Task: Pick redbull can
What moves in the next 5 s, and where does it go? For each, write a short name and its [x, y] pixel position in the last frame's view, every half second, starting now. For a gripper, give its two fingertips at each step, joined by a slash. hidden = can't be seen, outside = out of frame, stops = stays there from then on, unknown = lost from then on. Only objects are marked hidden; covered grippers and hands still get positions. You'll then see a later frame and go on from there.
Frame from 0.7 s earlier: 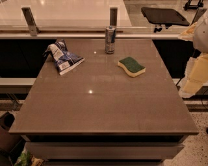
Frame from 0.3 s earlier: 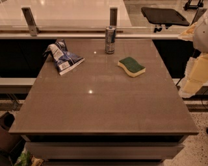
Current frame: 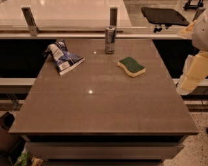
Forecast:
robot gripper: [179, 91]/[178, 35] [171, 82]/[177, 29] [158, 71]/[172, 24] [146, 61]/[164, 20] [136, 58]/[155, 22] [131, 54]/[151, 22] [126, 51]/[147, 21] [121, 46]/[143, 20] [115, 39]/[140, 17] [109, 37]/[133, 18] [103, 37]/[126, 19]

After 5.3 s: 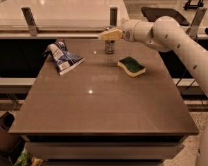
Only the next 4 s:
silver and blue Red Bull can: [110, 40] [110, 40] [108, 40] [106, 41] [105, 41] [105, 40] [108, 34] [113, 28] [119, 21]
robot gripper: [99, 37]/[122, 20] [97, 38]/[116, 24] [98, 35]/[107, 28] [98, 34]/[105, 28] [97, 34]/[103, 29] [98, 32]/[104, 27] [101, 26]/[107, 21] [107, 20]/[113, 14] [112, 13]/[119, 7]

